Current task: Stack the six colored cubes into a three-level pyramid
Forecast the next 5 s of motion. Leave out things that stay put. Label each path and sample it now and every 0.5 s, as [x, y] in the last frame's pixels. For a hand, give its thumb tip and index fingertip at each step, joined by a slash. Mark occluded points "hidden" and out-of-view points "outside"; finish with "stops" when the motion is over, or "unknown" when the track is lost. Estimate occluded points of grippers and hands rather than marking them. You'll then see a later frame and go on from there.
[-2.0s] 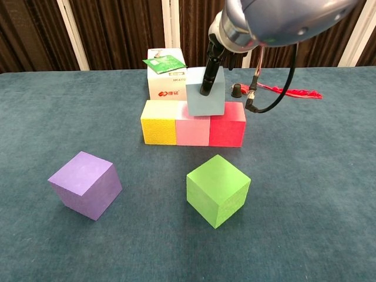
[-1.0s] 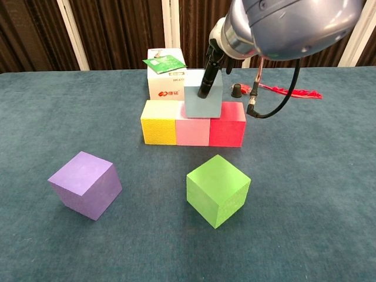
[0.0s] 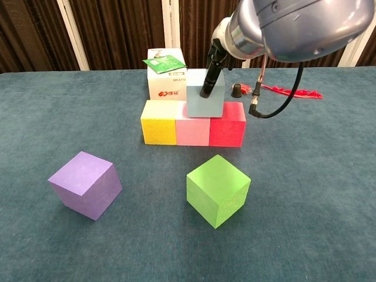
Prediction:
right robot hand: [204, 95]/[207, 74] [206, 98]/[209, 76] [207, 96]/[209, 75] [206, 95]/[207, 74] [204, 94]/[205, 74] [201, 92]/[202, 71] [199, 90]/[200, 70] [201, 93]/[203, 72] [204, 95]/[206, 75] stops

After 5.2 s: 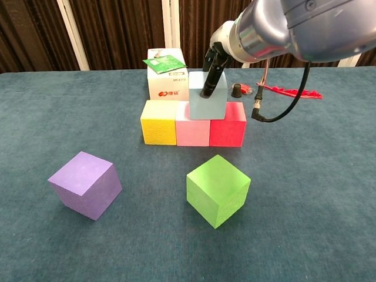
purple cube: [87, 185] [87, 185] [87, 185] [87, 185] [87, 185] [87, 185] [87, 185] [87, 185] [89, 185] [95, 181] [91, 186]
left robot hand: outside outside outside outside outside outside [0, 132]/[7, 79] [14, 156]/[45, 98] [55, 182]/[102, 124] [73, 184]/[116, 133] [48, 184]/[99, 127]
right robot hand: [205, 95]/[205, 73] [206, 95]/[206, 73] [206, 97]/[206, 71] [206, 93]/[205, 59] [300, 29]/[300, 13] outside outside outside outside outside outside

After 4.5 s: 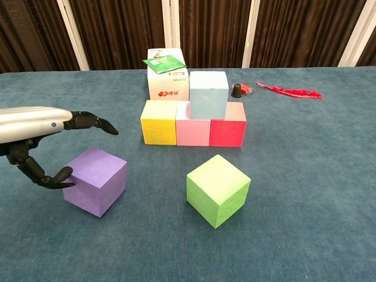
purple cube: [95, 181] [91, 186] [89, 189] [89, 189] [88, 187] [86, 171] [85, 110] [118, 82] [135, 83] [148, 87] [162, 90]
left robot hand: [73, 184]/[116, 133] [48, 184]/[99, 127] [42, 194]/[95, 137] [55, 204]/[103, 153] [66, 200]/[108, 157] [68, 178]/[102, 145] [68, 111]/[96, 83] [108, 81]/[126, 56] [129, 83]/[143, 59] [143, 87]/[156, 63] [158, 90]/[169, 66]

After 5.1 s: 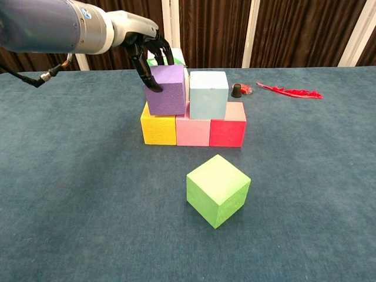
left robot hand: [161, 90]/[171, 66] [161, 92]/[171, 67] [162, 93]/[172, 69] [162, 92]/[173, 67] [163, 92]/[173, 68] [163, 94]/[174, 69] [164, 93]/[176, 69] [163, 90]/[179, 64] [156, 55]/[174, 24] [76, 11]/[97, 0] outside

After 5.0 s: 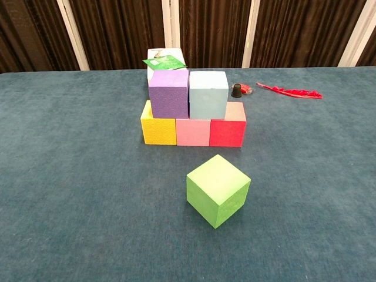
green cube: [217, 190] [217, 190] [217, 190] [217, 190] [217, 190] [217, 190] [217, 190] [217, 190] [218, 191] [219, 188] [252, 180]
right robot hand: outside [375, 185]/[361, 115] [337, 195]/[288, 124] [293, 197]/[234, 129] [261, 195]/[206, 133] [248, 197]/[195, 141] [239, 198]/[189, 150] [241, 198]/[195, 156] [240, 199]/[201, 164] [238, 198]/[203, 165] [273, 189]/[234, 155]

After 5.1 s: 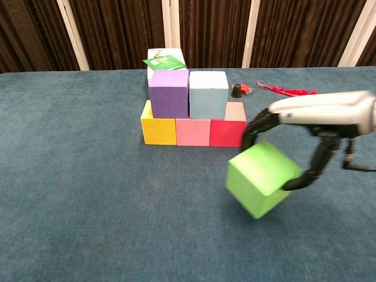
green cube: [263, 178] [375, 112] [303, 13] [214, 30] [180, 41] [177, 47] [184, 50] [183, 53] [183, 56] [187, 57] [187, 57]
right robot hand: [285, 187]/[244, 153] [375, 109]/[365, 79] [318, 0]/[291, 0] [218, 21]/[213, 5] [180, 34]/[180, 16] [177, 41]/[178, 22] [185, 44]/[186, 26] [184, 46]/[185, 28] [184, 50]/[185, 32] [188, 52]/[188, 33] [188, 52]/[188, 33]

